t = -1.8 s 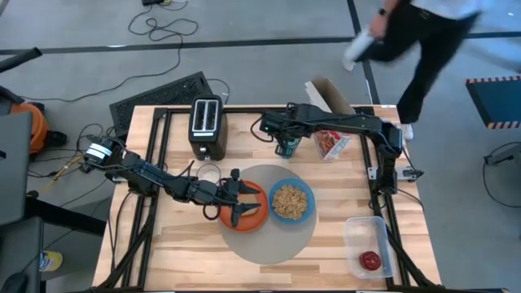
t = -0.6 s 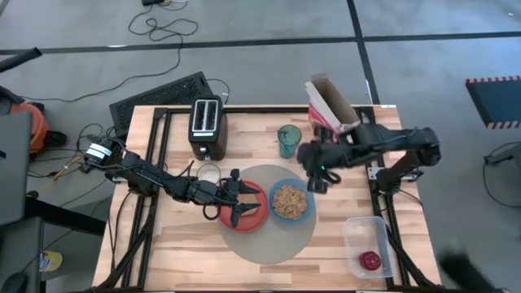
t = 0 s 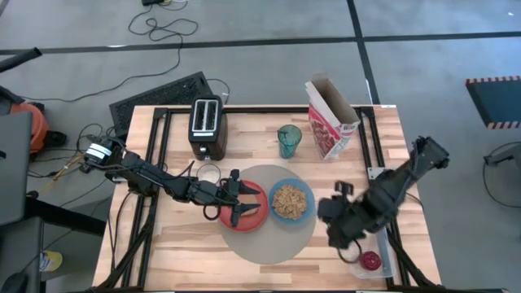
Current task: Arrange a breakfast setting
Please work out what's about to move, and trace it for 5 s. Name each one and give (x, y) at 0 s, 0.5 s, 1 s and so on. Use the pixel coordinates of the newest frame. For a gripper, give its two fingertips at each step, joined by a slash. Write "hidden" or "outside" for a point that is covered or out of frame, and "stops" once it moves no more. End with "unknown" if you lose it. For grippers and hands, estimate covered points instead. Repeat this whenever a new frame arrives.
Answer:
red apple: (370, 260) hidden hidden hidden hidden hidden hidden hidden (305, 209) (277, 176) (262, 165)
robot's left gripper: (260, 194)/(260, 205) (259, 197)/(260, 208) (260, 196)/(260, 208) (260, 196)/(260, 207) (260, 196)/(260, 207) (260, 195)/(260, 207) (260, 195)/(260, 207) (260, 196)/(260, 207) (259, 198)/(259, 209) (247, 203)/(246, 215) (243, 208)/(242, 219)
robot's right gripper: (326, 219)/(328, 208) (350, 244)/(359, 230) (365, 264)/(376, 249) (367, 265)/(379, 252) (366, 266)/(378, 253) (366, 265)/(378, 252) (368, 264)/(378, 251) (352, 248)/(360, 233) (309, 215)/(312, 198) (280, 180)/(282, 164) (266, 170)/(267, 154)

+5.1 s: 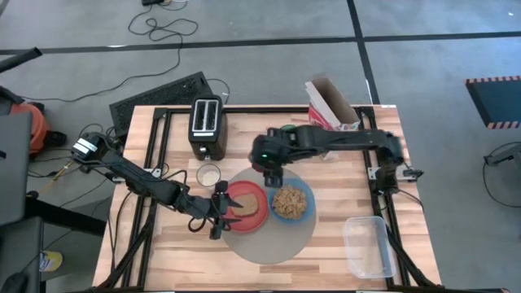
red apple: (260, 164) (262, 168) (264, 171) stops
robot's right gripper: (265, 169)/(266, 153) (265, 171)/(266, 157) (270, 181)/(271, 168) (269, 184)/(269, 167) (267, 182)/(268, 164) (270, 174)/(271, 154) (282, 150)/(286, 130) (277, 144)/(283, 126) (279, 138)/(283, 126) (280, 132)/(281, 131) (281, 133)/(282, 133)

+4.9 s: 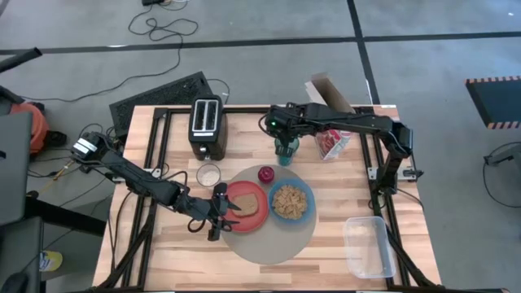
spoon with blue patterned handle: hidden hidden hidden hidden (287, 143) (292, 152) (300, 178) (314, 203) (320, 214) (318, 216) (316, 217)
robot's left gripper: (241, 210)/(240, 222) (241, 210)/(240, 222) (241, 210)/(240, 222) (241, 208)/(240, 219) (241, 208)/(240, 219) (242, 204)/(242, 216) (247, 200)/(247, 212) (251, 209)/(251, 220) (248, 216)/(248, 228) stops
robot's right gripper: (281, 133)/(281, 132) (281, 131)/(282, 130) (283, 133)/(283, 132) (290, 123)/(290, 122) (290, 119)/(290, 118) (299, 121)/(299, 120) (301, 160)/(302, 158) (318, 182)/(318, 181) (323, 194)/(323, 193) (321, 196)/(321, 196) (319, 192)/(319, 192)

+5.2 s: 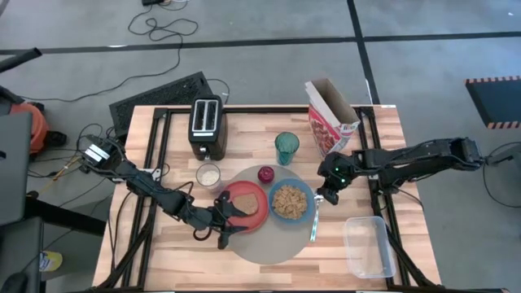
robot's left gripper: (248, 216)/(249, 227) (248, 216)/(249, 227) (248, 215)/(249, 226) (248, 215)/(249, 226) (248, 215)/(249, 226) (249, 216)/(250, 227) (249, 210)/(249, 216) (237, 171)/(237, 172) (219, 165)/(219, 165) (208, 161)/(208, 161) (203, 165)/(203, 165)
robot's right gripper: (319, 192)/(319, 191) (314, 192)/(314, 191) (312, 191)/(313, 188) (313, 192)/(316, 185) (317, 191)/(320, 184) (320, 190)/(322, 183) (320, 195)/(320, 186) (329, 190)/(328, 185) (333, 183)/(333, 182) (329, 186)/(329, 186) (327, 186)/(327, 185)

